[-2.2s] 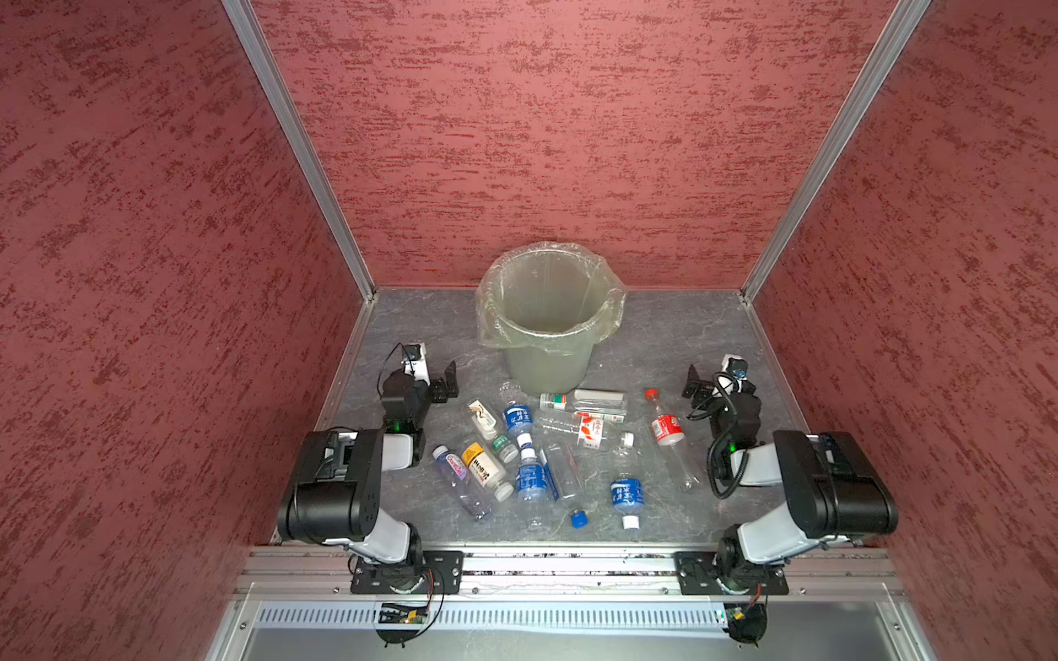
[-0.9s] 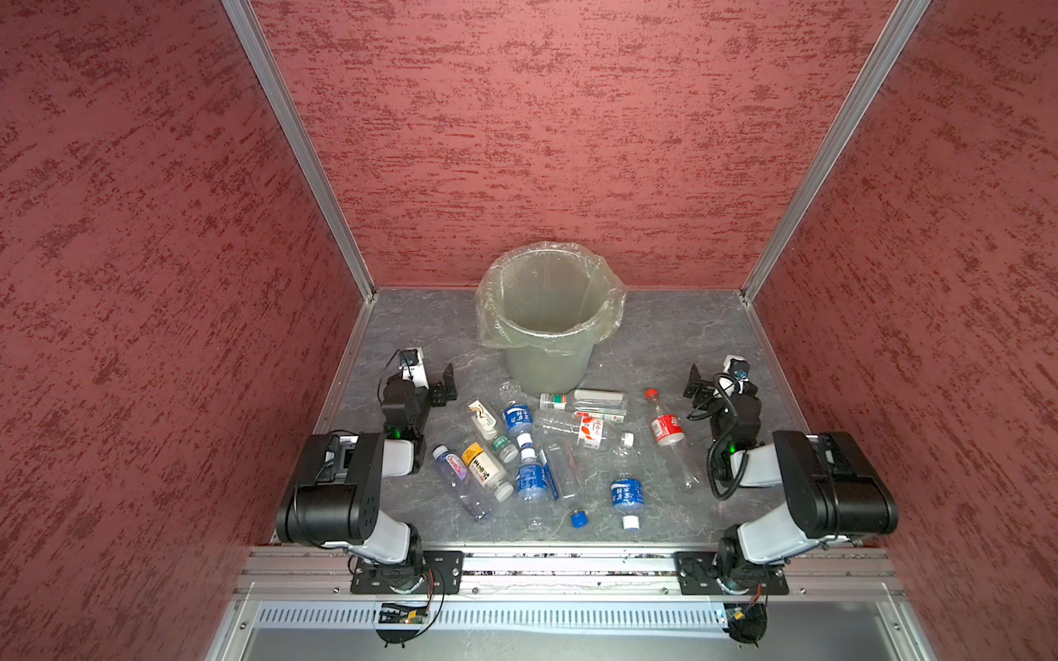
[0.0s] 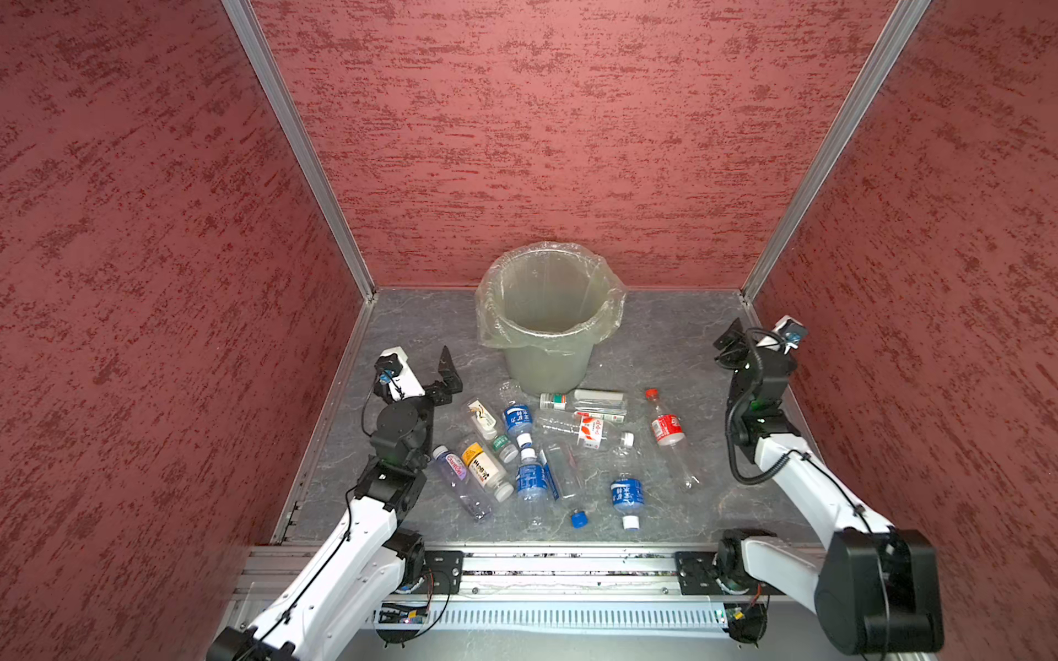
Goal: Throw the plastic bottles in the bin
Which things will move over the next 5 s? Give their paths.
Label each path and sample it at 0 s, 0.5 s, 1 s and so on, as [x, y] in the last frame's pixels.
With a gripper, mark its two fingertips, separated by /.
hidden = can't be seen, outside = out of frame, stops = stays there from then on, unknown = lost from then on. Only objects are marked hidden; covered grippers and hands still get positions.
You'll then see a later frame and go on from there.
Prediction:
red-capped cola bottle: [671, 440] [671, 440] [671, 440] [671, 440] [671, 440] [670, 442] [667, 444] [666, 442] [667, 434] [669, 407] [656, 393]
robot's left gripper: [401, 359]/[445, 349] [437, 379]/[478, 372] [465, 419]/[506, 420] [472, 446]/[509, 447] [467, 450]/[505, 449] [463, 460]/[500, 459] [460, 461]/[497, 458] [460, 458]/[497, 454] [455, 454]/[492, 449] [441, 461]/[479, 452] [439, 465]/[476, 454]
robot's right gripper: [739, 320]/[779, 344] [721, 338]/[761, 363] [660, 385]/[706, 396] [648, 407]/[689, 411] [641, 416]/[678, 416] [651, 421]/[687, 423] [647, 435]/[679, 434] [646, 438]/[673, 436] [654, 426]/[676, 426] [657, 394]/[680, 394] [638, 384]/[660, 378]

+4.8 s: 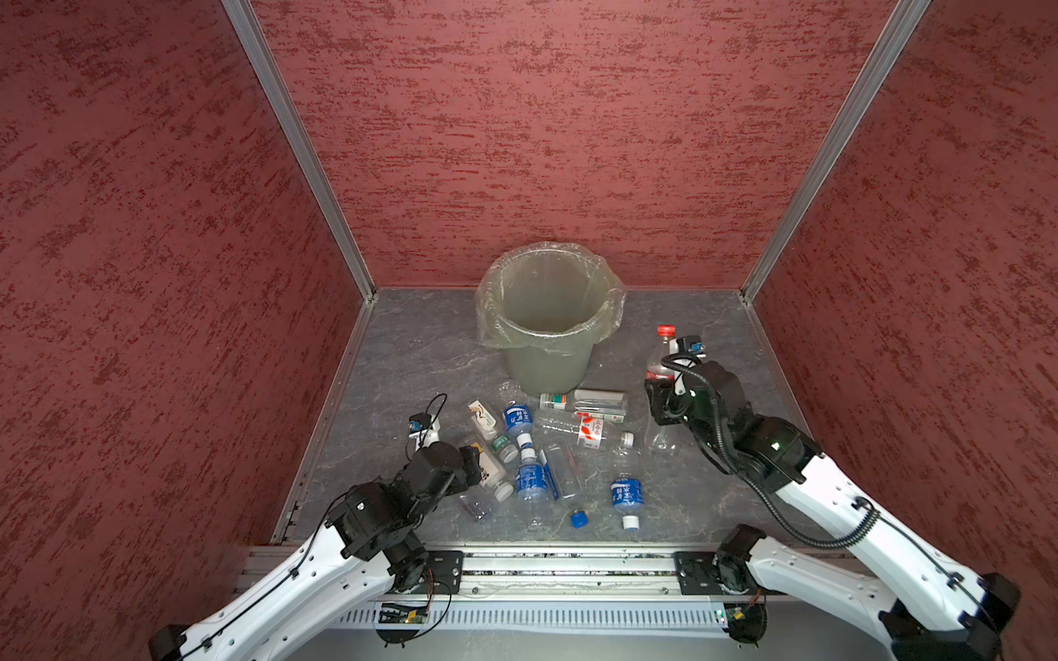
red-capped cola bottle: [665, 393] [643, 393] [623, 338] [569, 215] [550, 340] [557, 335] hidden hidden hidden hidden hidden
robot's left gripper: [440, 462]/[477, 452] [436, 469]/[472, 456] [434, 472]/[470, 458] [437, 475]/[472, 461] [431, 480]/[471, 462] [433, 479]/[471, 459] [436, 496]/[468, 469] [445, 501]/[470, 477] stops
robot's right gripper: [646, 383]/[669, 380] [628, 389]/[649, 380] [620, 341]/[644, 332] [548, 186]/[598, 182] [566, 209]/[616, 204] [605, 282]/[653, 277] [630, 348]/[677, 344] [637, 374]/[682, 371] [641, 384]/[686, 382] stops

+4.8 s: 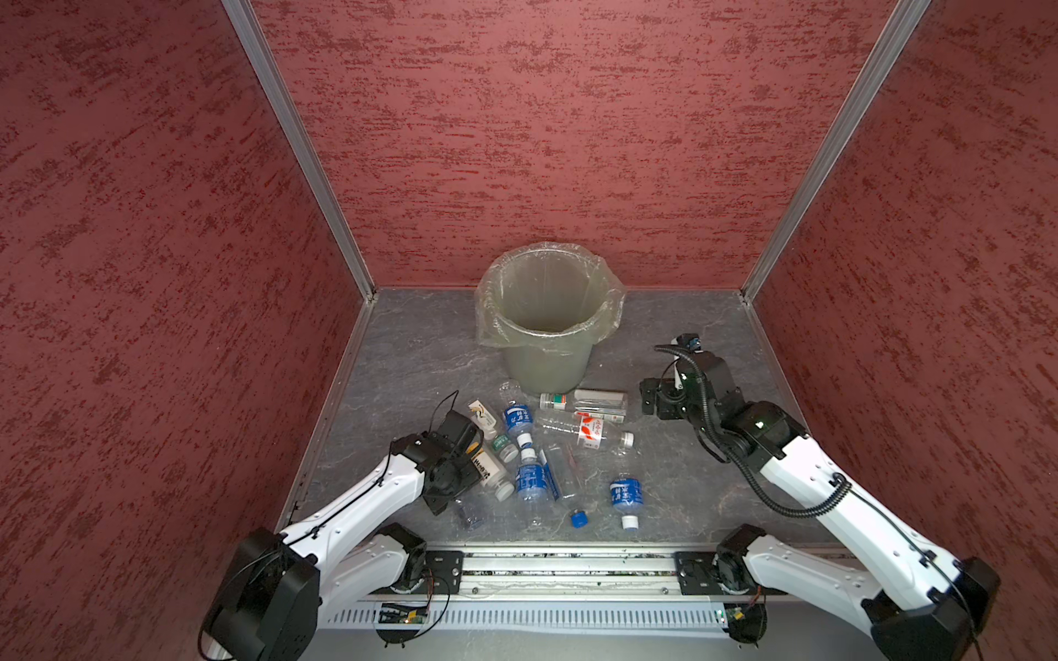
purple-label bottle: [456, 491] [455, 491] [456, 484] [455, 469] [457, 434] [496, 321] [543, 295] [556, 326] stops
robot's left gripper: [447, 500]/[473, 480] [445, 501]/[471, 482] [452, 494]/[468, 482] [452, 475]/[467, 465] [463, 430]/[479, 428] [505, 321]/[523, 323] [513, 246]/[553, 242] [485, 255]/[528, 255] [486, 323]/[528, 327] [473, 384]/[514, 387] [467, 428]/[507, 427]
robot's right gripper: [642, 385]/[687, 383] [643, 385]/[688, 384] [644, 384]/[690, 384] [645, 384]/[690, 384] [645, 384]/[690, 384] [645, 388]/[690, 387] [651, 387]/[697, 387] [647, 389]/[692, 389] [641, 404]/[684, 407] [619, 437]/[660, 439] [606, 462]/[645, 462]

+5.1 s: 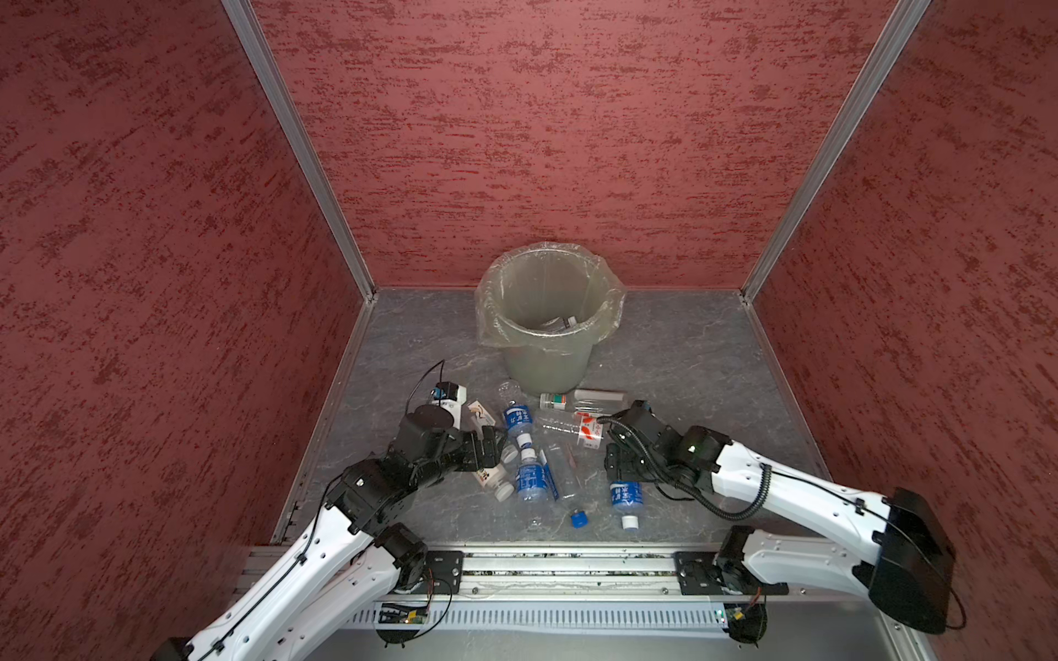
blue-label bottle with white cap: [627, 487] [627, 487] [627, 489] [628, 491] [630, 489] [630, 486] [632, 483] [632, 469] [633, 448] [642, 416] [641, 362]
robot's left gripper: [466, 434]/[506, 433] [471, 454]/[510, 455] [473, 463]/[512, 464] [477, 466]/[515, 468] [477, 470]/[516, 471] [478, 471]/[517, 472] [480, 470]/[518, 471] [480, 469]/[519, 469] [482, 468]/[520, 467] stops
robot's right gripper: [605, 464]/[645, 464] [608, 480]/[644, 479] [610, 486]/[644, 484] [612, 489]/[644, 485] [614, 487]/[641, 484] [613, 483]/[639, 480] [615, 478]/[639, 476] [611, 465]/[636, 462] [612, 445]/[635, 441] [623, 411]/[647, 404] [629, 368]/[656, 361]

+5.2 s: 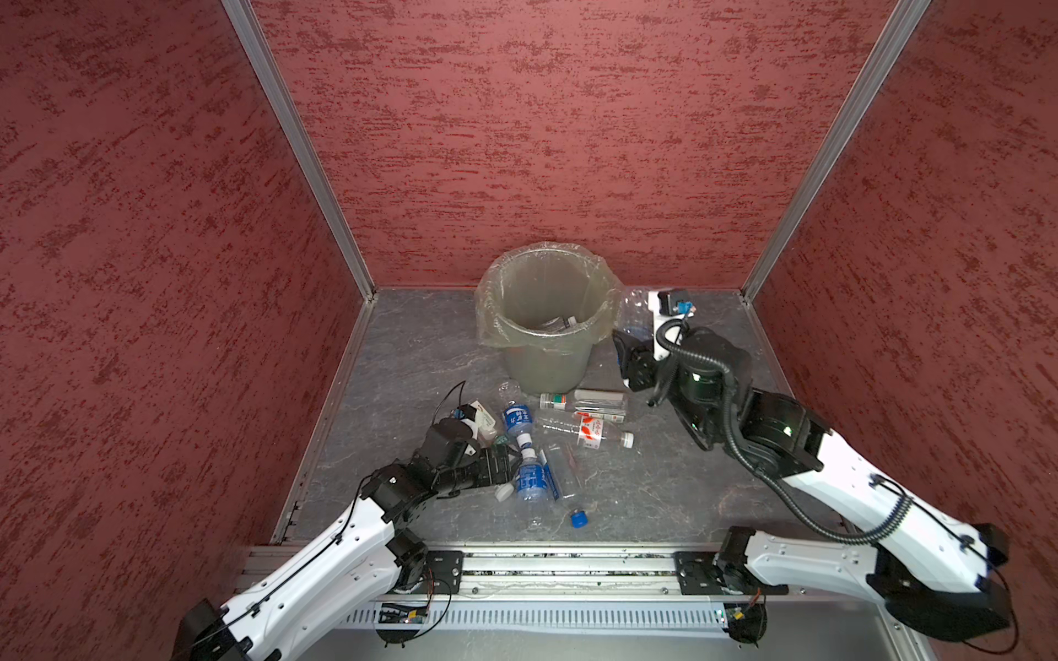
blue-label bottle with white cap: [636, 335] [544, 251] [554, 324] stops
robot's left gripper: [486, 464]/[521, 458] [481, 460]/[515, 455] [476, 463]/[513, 457] [473, 446]/[511, 437] [466, 448]/[503, 436] [465, 454]/[501, 442] [463, 459]/[500, 447] [463, 468]/[500, 455] stops
robot's right gripper: [614, 331]/[645, 324] [556, 218]/[604, 216] [601, 230]/[654, 228] [606, 322]/[651, 313] [610, 366]/[649, 351] [601, 406]/[629, 391] [579, 433]/[610, 423] [555, 469]/[586, 456] [549, 473]/[582, 460] stops

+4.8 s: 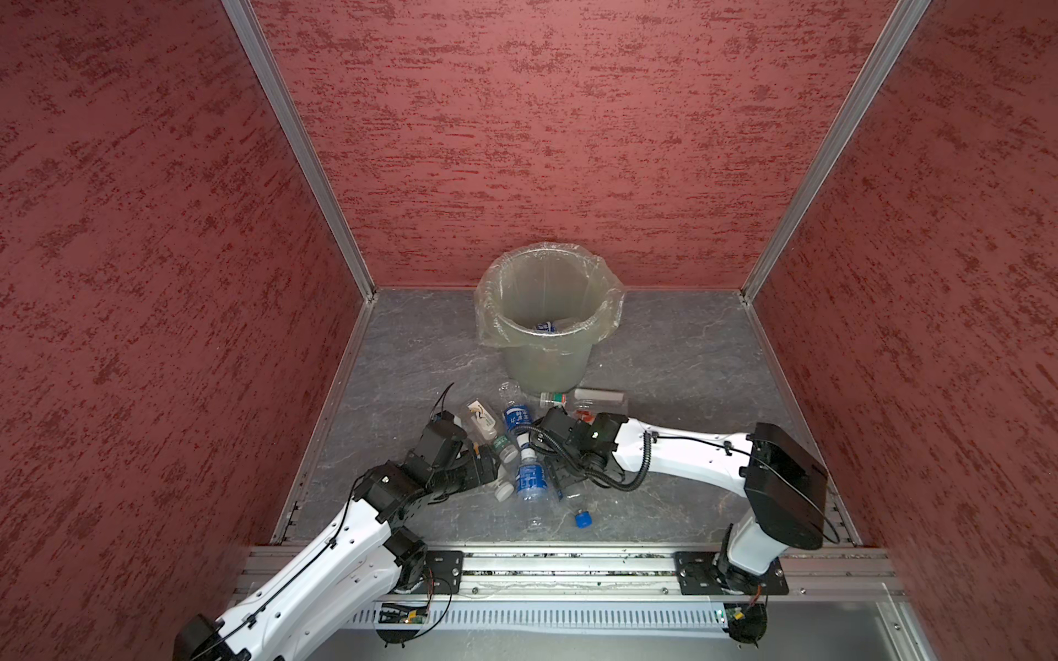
clear bottle with blue cap: [565, 479] [567, 479] [568, 479] [570, 479] [570, 479] [572, 478] [578, 470] [599, 449] [634, 425] [664, 397] [630, 335]
robot's right gripper: [553, 476]/[580, 464] [553, 479]/[582, 467] [556, 482]/[584, 468] [557, 484]/[584, 469] [558, 483]/[582, 470] [559, 481]/[581, 469] [563, 471]/[585, 460] [574, 443]/[597, 434] [614, 410]/[639, 403] [643, 393]/[669, 385] [594, 302]/[626, 294]

